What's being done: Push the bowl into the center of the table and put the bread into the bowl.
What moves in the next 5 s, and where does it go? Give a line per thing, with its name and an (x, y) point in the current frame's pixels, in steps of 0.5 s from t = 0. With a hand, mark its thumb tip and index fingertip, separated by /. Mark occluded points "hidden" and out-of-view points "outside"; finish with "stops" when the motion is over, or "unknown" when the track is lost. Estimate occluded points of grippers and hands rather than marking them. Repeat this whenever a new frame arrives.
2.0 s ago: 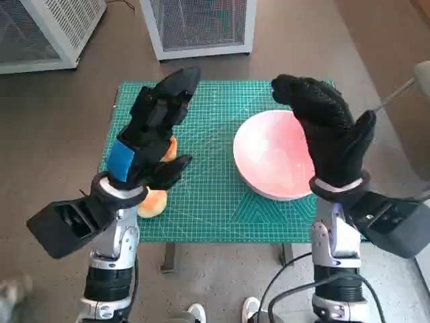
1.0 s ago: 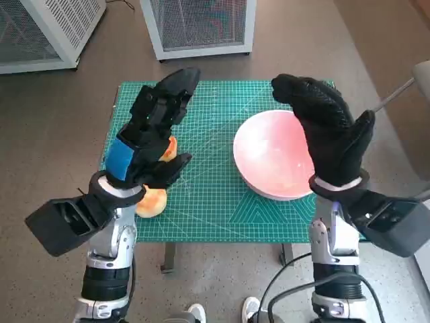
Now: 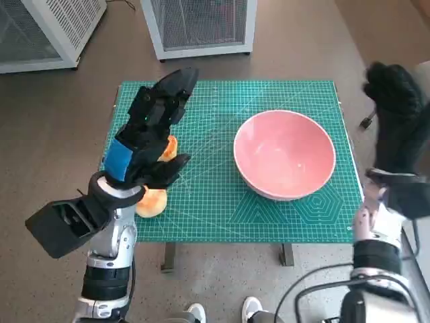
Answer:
pink bowl: (284, 155) (284, 155) (284, 155) (275, 157) (254, 161) (240, 164) stops
hand on the left: (188, 157)/(196, 70) (188, 157)/(196, 70) (187, 156)/(195, 69) (182, 156)/(189, 71) (174, 159)/(180, 76) (169, 161)/(175, 77) (169, 161)/(174, 78) (158, 154)/(154, 74) (151, 153)/(149, 78) (149, 158)/(158, 87) (147, 161)/(165, 97)
hand on the right: (429, 105)/(371, 68) (420, 118)/(377, 97) (389, 123)/(348, 120) (352, 123)/(318, 125) (327, 115)/(293, 118) (310, 107)/(279, 111) (312, 100)/(280, 104) (338, 82)/(287, 74) (361, 87)/(290, 66) (380, 110)/(292, 77) (395, 128)/(293, 85)

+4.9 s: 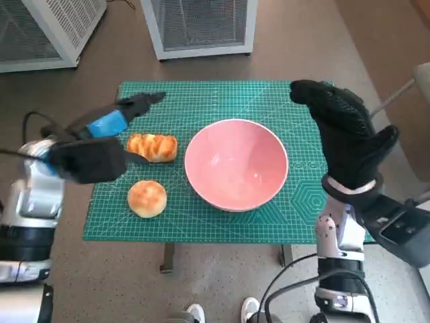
long ridged bread: (152, 148) (152, 148) (152, 148) (152, 148) (152, 149) (153, 151) (148, 127) (170, 99) (203, 122) (235, 146) (233, 165)
hand on the left: (147, 161)/(165, 95) (149, 161)/(165, 108) (150, 161)/(165, 117) (152, 162)/(166, 123) (154, 163)/(167, 130) (155, 164)/(167, 136) (149, 141)/(163, 111) (163, 115)/(185, 81) (192, 136)/(219, 106) (221, 156)/(253, 132) (219, 161)/(259, 128)
hand on the right: (395, 129)/(293, 85) (394, 128)/(292, 85) (394, 127)/(292, 86) (394, 128)/(293, 86) (395, 128)/(293, 87) (398, 129)/(294, 87) (399, 131)/(296, 88) (394, 131)/(291, 90) (394, 134)/(291, 93) (394, 138)/(291, 97) (397, 140)/(293, 98)

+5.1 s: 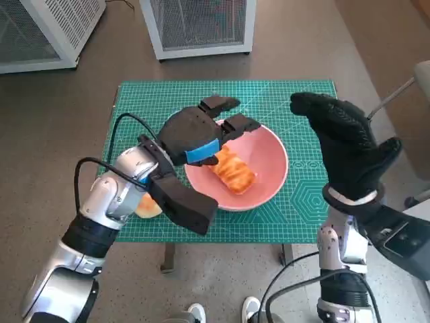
long ridged bread: (231, 169) (224, 176) (239, 164) (237, 169) stops
round bread bun: (148, 199) (148, 199) (148, 199) (148, 199) (148, 199) (148, 199) (148, 199) (149, 196) (151, 189) (147, 192) (139, 157)
hand on the left: (217, 161)/(259, 125) (210, 172)/(250, 122) (184, 176)/(218, 110) (153, 195)/(183, 125) (142, 207)/(170, 143) (143, 211)/(170, 156) (145, 215)/(171, 170) (148, 214)/(174, 174) (152, 209)/(177, 170) (150, 208)/(169, 183) (146, 175)/(163, 145)
hand on the right: (398, 141)/(293, 98) (394, 141)/(293, 99) (387, 142)/(290, 102) (390, 144)/(290, 105) (393, 144)/(292, 105) (396, 143)/(294, 105) (399, 142)/(296, 104) (399, 141)/(296, 104) (398, 141)/(295, 104) (400, 142)/(297, 104) (396, 140)/(294, 104)

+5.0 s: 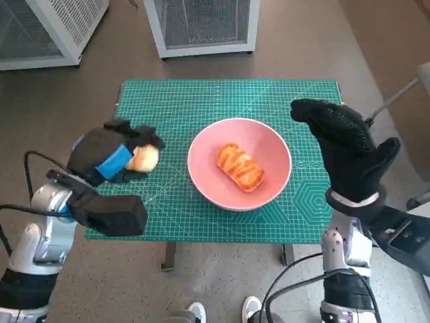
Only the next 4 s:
round bread bun: (139, 157) (196, 134) (238, 145) (236, 159) (230, 178) (227, 183) stops
hand on the left: (146, 175)/(163, 145) (200, 152)/(221, 120) (239, 165)/(264, 139) (234, 180)/(267, 144) (234, 176)/(264, 120) (222, 166)/(236, 90) (201, 151)/(197, 58) (188, 143)/(178, 45) (187, 143)/(181, 48)
hand on the right: (396, 140)/(294, 104) (388, 141)/(289, 108) (389, 142)/(290, 108) (392, 145)/(292, 110) (387, 143)/(290, 108) (386, 135)/(288, 101) (386, 120)/(285, 85) (380, 106)/(280, 69) (372, 104)/(275, 67)

